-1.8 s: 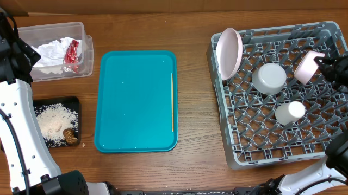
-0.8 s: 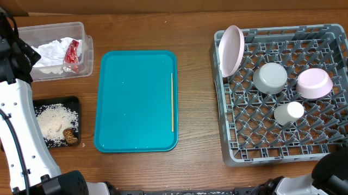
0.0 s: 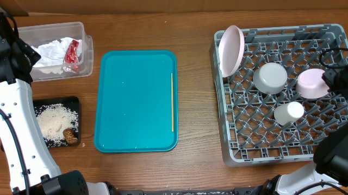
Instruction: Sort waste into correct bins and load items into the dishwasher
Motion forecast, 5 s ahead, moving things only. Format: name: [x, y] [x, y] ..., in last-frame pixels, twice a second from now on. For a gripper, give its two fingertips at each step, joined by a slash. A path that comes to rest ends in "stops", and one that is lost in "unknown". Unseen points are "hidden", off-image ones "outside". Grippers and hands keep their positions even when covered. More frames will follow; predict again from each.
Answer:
wooden chopstick: [172, 102] [172, 102] [172, 102] [172, 102] [172, 102] [172, 102] [172, 102] [172, 102] [171, 102] [167, 107] [180, 90]
robot's right gripper: [332, 88]/[333, 88] [327, 75]/[327, 75] [317, 80]/[317, 80] [335, 95]/[335, 95] [319, 69]/[319, 69] [196, 60]/[223, 60] [157, 91]/[176, 89] [156, 104]/[174, 103] [158, 105]/[174, 104] [166, 109]/[166, 109] [184, 90]/[184, 90]

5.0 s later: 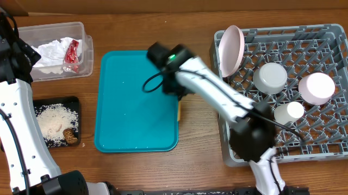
wooden chopstick: [180, 90] [220, 86] [241, 101] [234, 115] [232, 117] [233, 117] stops
robot's right gripper: [184, 90]/[184, 90] [227, 79]/[228, 79] [241, 103]/[241, 103] [233, 114]/[233, 114] [233, 117]/[233, 117] [240, 115]/[240, 115] [236, 114]/[239, 114] [234, 114]/[240, 115] [247, 120]/[260, 122] [253, 131]/[283, 136] [254, 133]/[284, 138]

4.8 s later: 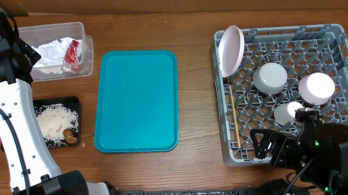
robot's left gripper: outside/[19, 57] outside/[19, 57] outside/[19, 57] outside/[19, 57] outside/[19, 57] outside/[19, 57] outside/[19, 57] outside/[19, 57] outside/[8, 54] outside/[0, 59] [7, 130]/[38, 100]
robot's right gripper: [252, 133]/[282, 138] [252, 119]/[281, 119] [247, 111]/[275, 102] [247, 110]/[276, 102] [249, 111]/[278, 108] [256, 109]/[284, 109] stops

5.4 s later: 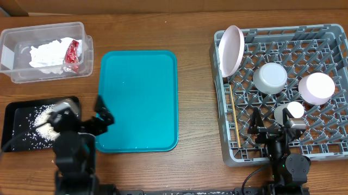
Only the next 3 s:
robot's left gripper: [75, 107]/[103, 97] [95, 116]/[121, 113] [92, 115]/[120, 113] stops

